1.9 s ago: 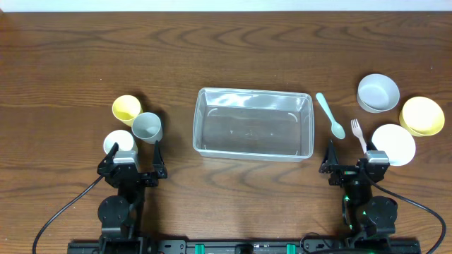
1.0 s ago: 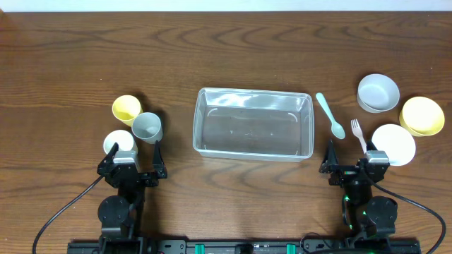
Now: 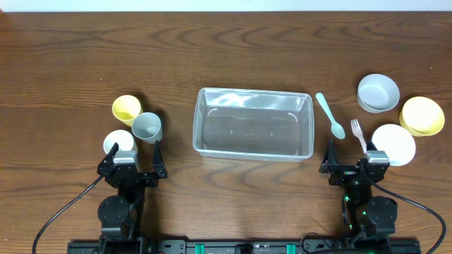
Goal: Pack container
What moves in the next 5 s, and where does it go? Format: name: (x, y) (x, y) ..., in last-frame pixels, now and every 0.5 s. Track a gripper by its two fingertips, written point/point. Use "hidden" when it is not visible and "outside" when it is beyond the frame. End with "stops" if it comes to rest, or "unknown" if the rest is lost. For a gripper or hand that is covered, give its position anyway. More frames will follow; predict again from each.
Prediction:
robot's left gripper: (118, 145)/(156, 143) (118, 145)/(156, 143) (119, 145)/(156, 143) (107, 149)/(147, 142) (112, 163)/(152, 154) (128, 163)/(140, 160) stops
robot's right gripper: (330, 140)/(367, 142) (330, 140)/(367, 142) (326, 141)/(362, 142) (325, 132)/(364, 128) (311, 104)/(338, 98) (295, 109)/(295, 109) (293, 107)/(293, 107) (297, 92)/(297, 92) (295, 91)/(295, 91) (320, 79)/(320, 79) (332, 115)/(332, 115)

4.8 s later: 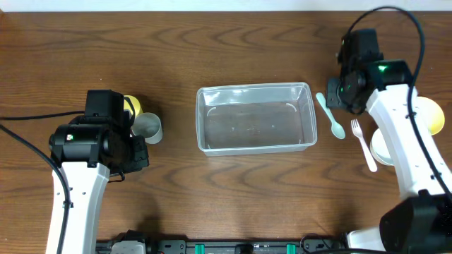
clear plastic container: (256, 119) (253, 119) (248, 119) (241, 120) stops
gray cup: (148, 128) (148, 128) (148, 128) (148, 128) (148, 128) (148, 128) (149, 129) hidden hidden (196, 113) (196, 113)
robot's left gripper: (131, 162)/(137, 161) (131, 162)/(137, 161) (131, 162)/(137, 161) (126, 155)/(143, 151) (128, 107)/(145, 104) (154, 123)/(169, 122) (163, 131)/(163, 131) (155, 99)/(156, 99) (197, 95)/(198, 95) (207, 114)/(208, 115) (196, 117)/(213, 122)
robot's right gripper: (341, 100)/(341, 100) (316, 124)/(317, 124) (305, 118)/(306, 118) (309, 119)/(324, 120) (315, 110)/(342, 114) (316, 113)/(344, 116) (317, 115)/(344, 118) (317, 115)/(344, 118) (332, 115)/(360, 123) stops

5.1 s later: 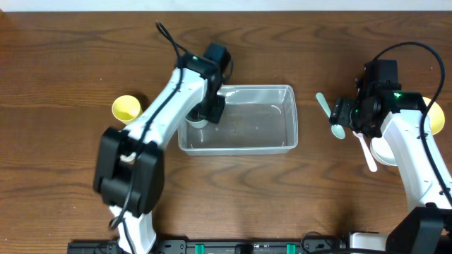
yellow cup: (128, 111) (128, 111) (128, 111) (128, 112) hidden hidden hidden hidden (195, 143) (196, 141) (199, 141)
robot's left gripper: (191, 107)/(213, 115) (109, 77)/(143, 76) (119, 112)/(145, 107) (133, 117)/(147, 114) (140, 114)/(140, 114) (156, 97)/(156, 97) (204, 133)/(205, 133) (205, 141)/(205, 141) (203, 143)/(212, 147) (179, 106)/(195, 111) (113, 123)/(131, 120)

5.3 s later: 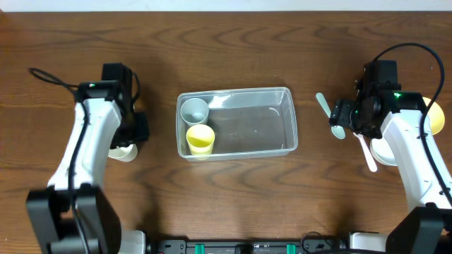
white cup: (120, 146) (123, 147) (122, 140) hidden hidden (222, 111) stops
robot's left gripper: (125, 144)/(141, 140) (136, 150)/(143, 148) (137, 134)/(138, 134) (218, 98)/(219, 99) (235, 116)/(235, 116) (217, 107)/(229, 115) (208, 93)/(226, 104) (106, 81)/(139, 77) (111, 95)/(139, 86) (115, 96)/(142, 87) (115, 96)/(142, 87)
robot's right gripper: (333, 118)/(361, 127) (333, 118)/(361, 127) (333, 118)/(361, 127) (333, 118)/(361, 127) (333, 118)/(361, 127) (333, 118)/(361, 127) (336, 119)/(359, 126) (347, 89)/(379, 97) (357, 95)/(383, 102) (354, 101)/(369, 105) (360, 100)/(363, 100)

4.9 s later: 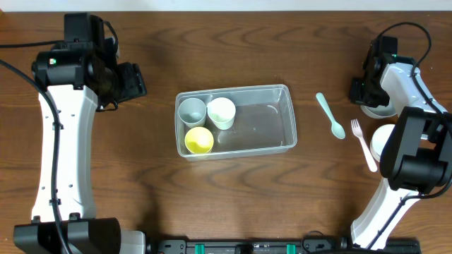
gray bowl: (380, 99) (381, 103) (364, 62) hidden (266, 106) (263, 111) (261, 115) stops
white bowl: (393, 145) (393, 145) (393, 145) (393, 145) (393, 145) (393, 145) (393, 145) (391, 146) (389, 148) (387, 151) (367, 83)
robot's right gripper: (359, 100)/(364, 101) (362, 98)/(362, 98) (344, 52)/(344, 52) (266, 89)/(266, 89) (254, 112)/(254, 112) (246, 117)/(256, 109) (310, 67)/(332, 64) (380, 105)/(401, 115) (359, 139)/(372, 146) (366, 141)/(366, 141) (338, 81)/(338, 81)

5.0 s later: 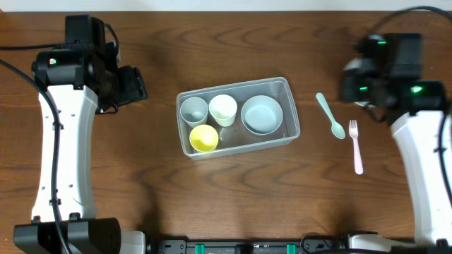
white bowl: (367, 83) (275, 88) (269, 103) (262, 113) stops
yellow bowl: hidden (422, 116) (422, 116) (422, 116) (422, 116) (422, 116) (418, 120) (405, 124) (335, 69) (272, 86) (263, 109)
robot's right gripper: (338, 81)/(338, 81) (264, 102)/(264, 102) (259, 104)/(261, 102) (252, 111)/(268, 97) (306, 77)/(335, 75) (407, 89)/(433, 104) (391, 116)/(405, 125) (394, 119)/(394, 119) (324, 61)/(324, 61) (254, 97)/(254, 97) (241, 114)/(260, 100)

